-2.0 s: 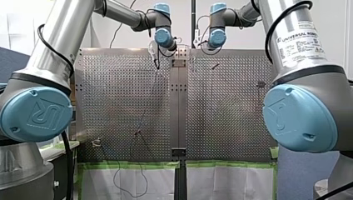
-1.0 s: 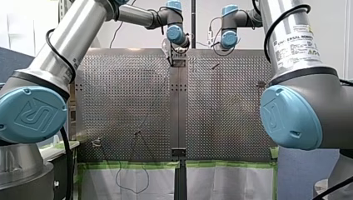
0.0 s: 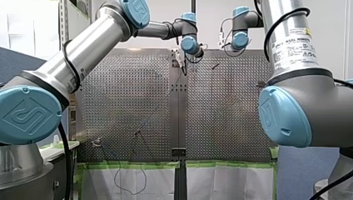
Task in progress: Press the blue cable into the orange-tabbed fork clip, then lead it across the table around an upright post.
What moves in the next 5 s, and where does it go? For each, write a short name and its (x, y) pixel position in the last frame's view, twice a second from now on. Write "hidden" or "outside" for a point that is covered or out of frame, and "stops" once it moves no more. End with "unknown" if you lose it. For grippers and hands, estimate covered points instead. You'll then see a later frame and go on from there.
blue cable: (142, 126) (143, 126) (144, 125) (145, 125) (146, 125) (147, 124) (149, 123) (153, 119) (158, 115) (163, 111) (168, 108)
robot's left gripper: (200, 53) (200, 58) (203, 63) (204, 77) (205, 78) (203, 80) stops
robot's right gripper: (236, 46) (237, 49) (238, 54) (241, 60) (241, 65) (240, 73) (240, 81) (240, 94) (246, 106) (248, 120) (252, 126)

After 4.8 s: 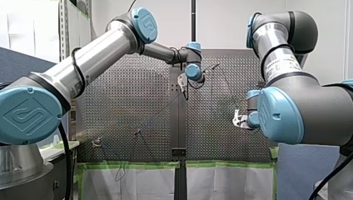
blue cable: (166, 109) (170, 107) (173, 105) (175, 104) (176, 103) (176, 104) (176, 106) (176, 107) (175, 107) (175, 104) (175, 102)
robot's left gripper: (201, 78) (201, 78) (201, 78) (201, 78) (201, 78) (202, 79) (200, 83) (194, 88) (193, 88) (194, 78) (200, 65)
robot's right gripper: (250, 125) (258, 133) (261, 148) (263, 153) (267, 156) stops

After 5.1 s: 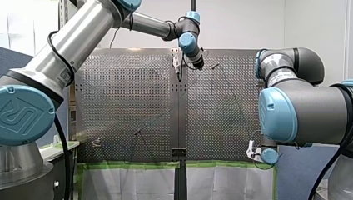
robot's left gripper: (201, 65) (206, 60) (210, 59) (210, 61) (209, 62) (206, 63) (206, 63) (206, 63) (205, 63) (205, 63) (199, 59)

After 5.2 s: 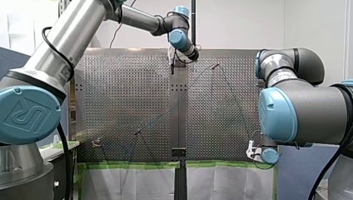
robot's left gripper: (196, 56) (192, 46) (188, 35) (182, 25) (177, 19) (177, 28) (175, 37) (170, 55) (167, 70) (164, 82) (162, 102)

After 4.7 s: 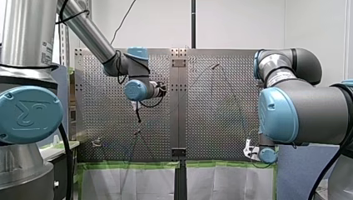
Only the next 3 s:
robot's left gripper: (163, 89) (159, 110) (155, 117) stops

